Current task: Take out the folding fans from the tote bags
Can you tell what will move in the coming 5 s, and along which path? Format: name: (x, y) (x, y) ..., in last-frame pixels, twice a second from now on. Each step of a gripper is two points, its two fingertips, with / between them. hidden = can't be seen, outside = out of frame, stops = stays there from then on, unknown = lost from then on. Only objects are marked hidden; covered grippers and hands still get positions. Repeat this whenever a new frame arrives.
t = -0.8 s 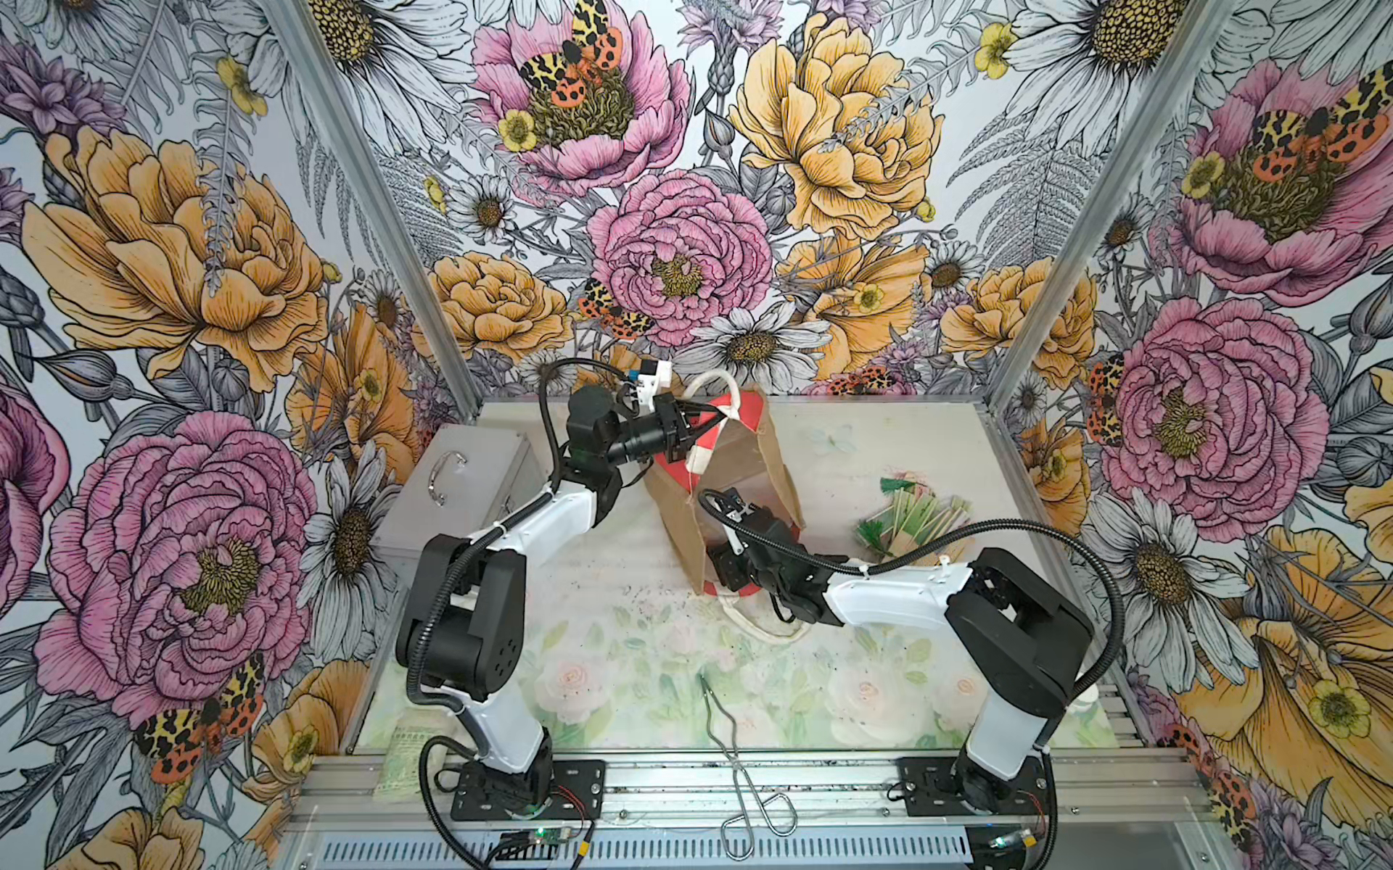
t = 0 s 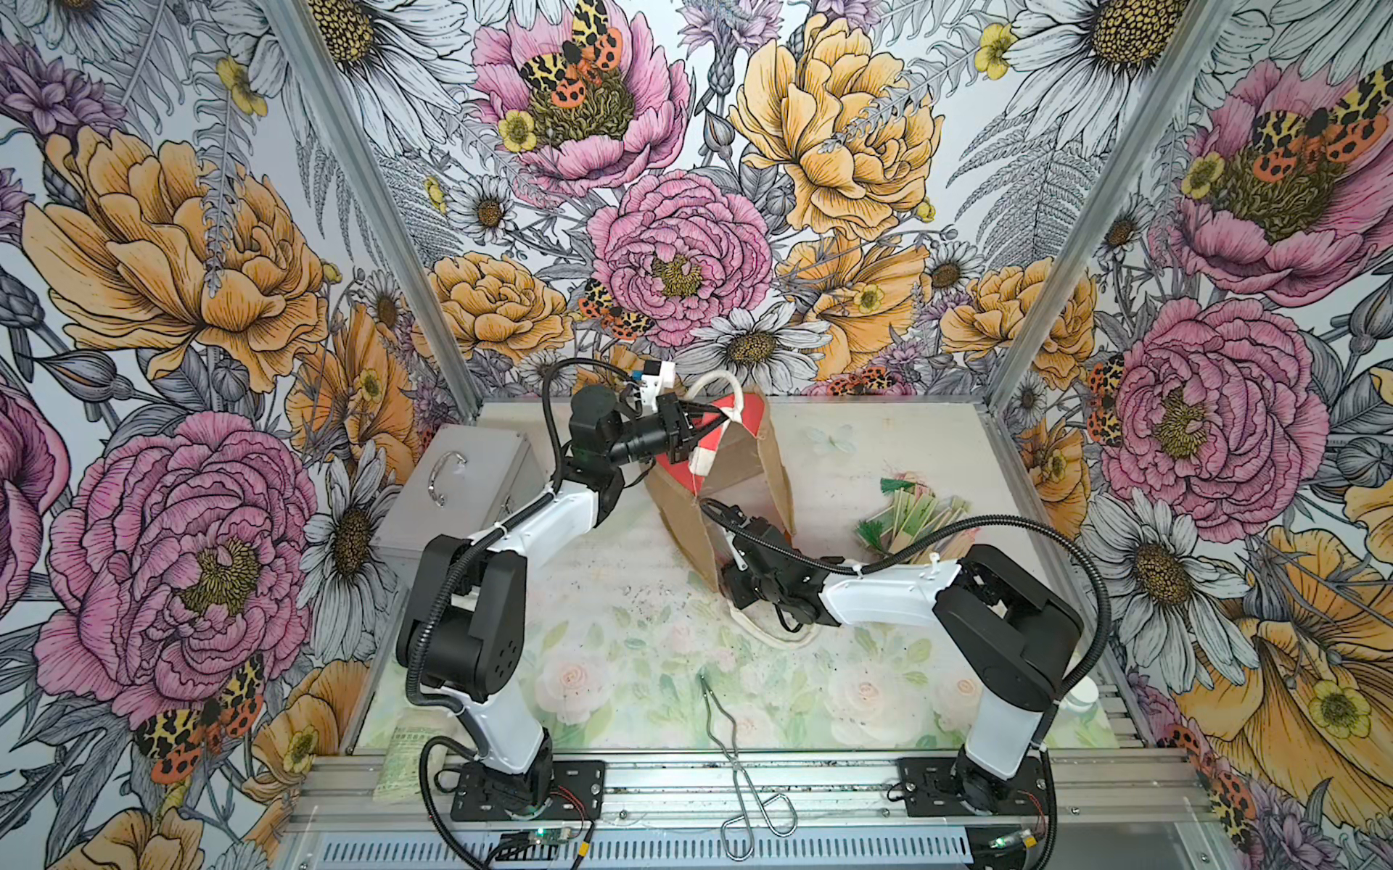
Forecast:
burlap tote bag with red trim: (725, 492) (725, 492) (721, 488) (713, 476) stops
closed bamboo folding fan: hidden (720, 529) (722, 524) (746, 519) (853, 505) (960, 490) (958, 520) (934, 553) stops
robot's left gripper: (730, 413)/(730, 413) (725, 411)/(725, 411) (721, 411)/(721, 410) (687, 399)/(687, 398) (681, 391)/(681, 390) (683, 391)/(683, 390) (694, 394)/(694, 393) stops
robot's right gripper: (724, 572)/(735, 566) (728, 566)/(734, 562) (736, 556)/(742, 553) (763, 575)/(769, 572) (863, 583)/(869, 581) (956, 544)/(964, 548) (939, 534)/(947, 538) (901, 547)/(910, 551) (874, 535)/(911, 552) (808, 538)/(839, 541) (756, 544)/(777, 546)

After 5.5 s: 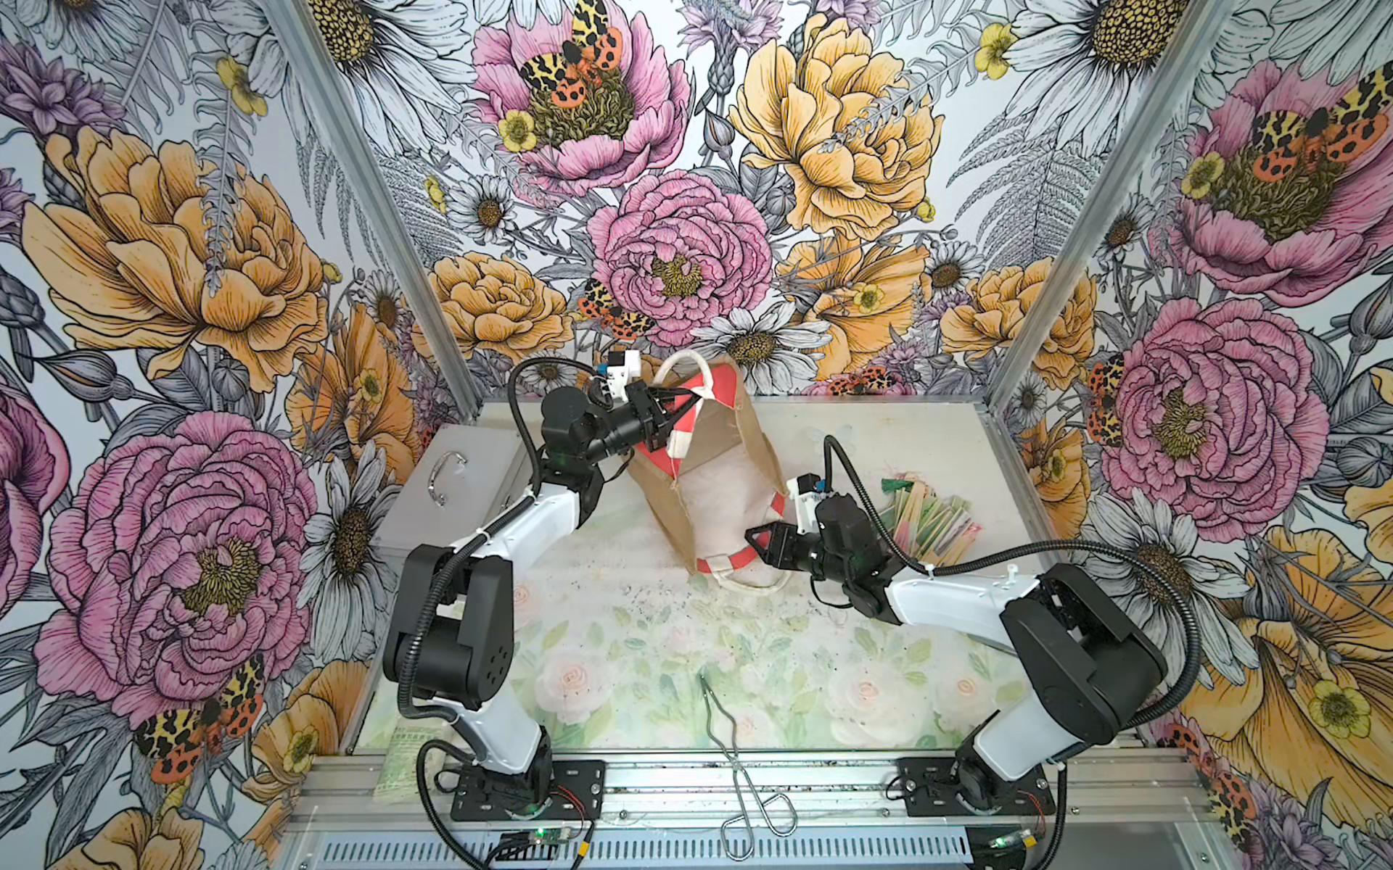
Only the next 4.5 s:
burlap tote bag with red trim: (710, 470) (710, 468) (729, 463) (738, 500) (751, 496) stops
robot's left gripper: (702, 394)/(702, 394) (701, 394)/(701, 393) (672, 402)/(672, 401) (681, 436)/(682, 433) (687, 437)/(698, 414) (649, 417)/(680, 403) (606, 443)/(647, 431) (542, 494)/(593, 482) (504, 496)/(556, 485) (534, 512)/(586, 507)
robot's right gripper: (746, 533)/(763, 536) (754, 526)/(755, 526) (768, 459)/(769, 460) (790, 469)/(791, 471) (814, 472)/(830, 486) (897, 460)/(931, 473) (942, 514)/(989, 529) (935, 528)/(980, 537) (906, 511)/(953, 514) (907, 507)/(961, 512)

